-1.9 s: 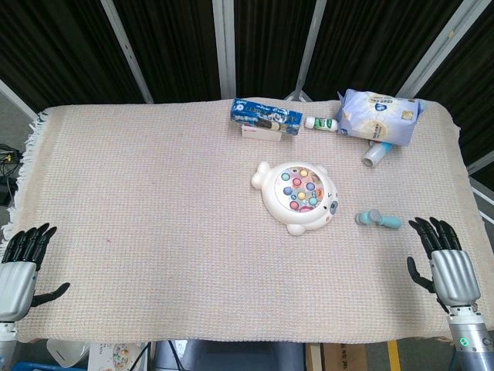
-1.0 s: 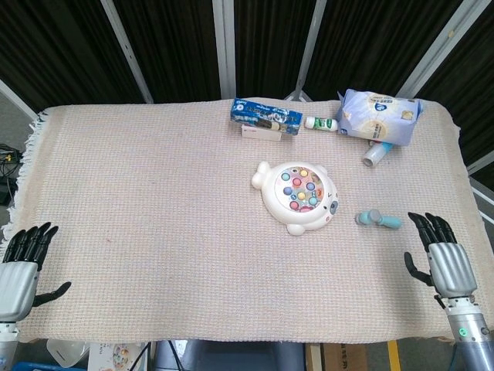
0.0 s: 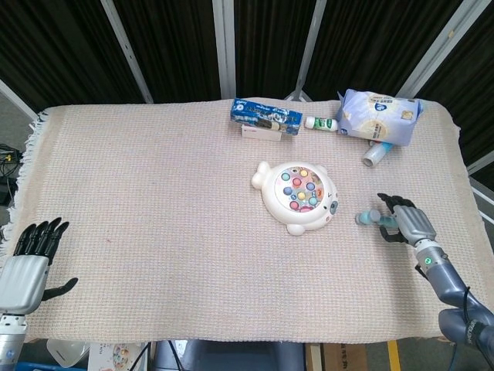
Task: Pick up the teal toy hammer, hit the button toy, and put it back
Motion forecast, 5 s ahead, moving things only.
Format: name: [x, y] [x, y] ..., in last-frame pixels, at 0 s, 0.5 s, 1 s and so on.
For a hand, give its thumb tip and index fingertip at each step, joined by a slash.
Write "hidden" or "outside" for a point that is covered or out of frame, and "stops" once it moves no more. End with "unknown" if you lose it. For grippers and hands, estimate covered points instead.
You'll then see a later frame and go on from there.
teal toy hammer: [377, 220] [377, 220] [377, 220] [377, 220] [377, 220] [377, 218] [375, 216] [363, 209] [333, 199] [314, 193] [309, 189]
right robot hand: [381, 226]/[378, 194] [376, 227]/[370, 204] [374, 227]/[370, 209] [374, 226]/[371, 210] [375, 224]/[372, 211] [374, 222]/[373, 211] [374, 220]/[372, 209] [360, 215]/[359, 202] [333, 205]/[328, 192] [315, 198]/[309, 185] [311, 194]/[305, 181]

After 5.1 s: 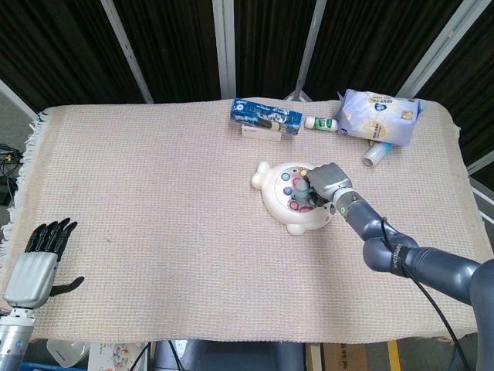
teal toy hammer: [309, 189] [310, 190] [316, 195] [319, 194] [340, 200] [357, 209] [360, 210] [364, 212] [366, 214] stops
right robot hand: [311, 194]/[305, 181] [313, 196]/[306, 182] [318, 200]/[312, 187] [321, 199]/[315, 187] [342, 207]/[336, 193] [355, 215]/[350, 202] [358, 216]/[354, 203] [362, 217]/[358, 204] [364, 222]/[359, 204] [366, 223]/[356, 193] [367, 222]/[356, 188]

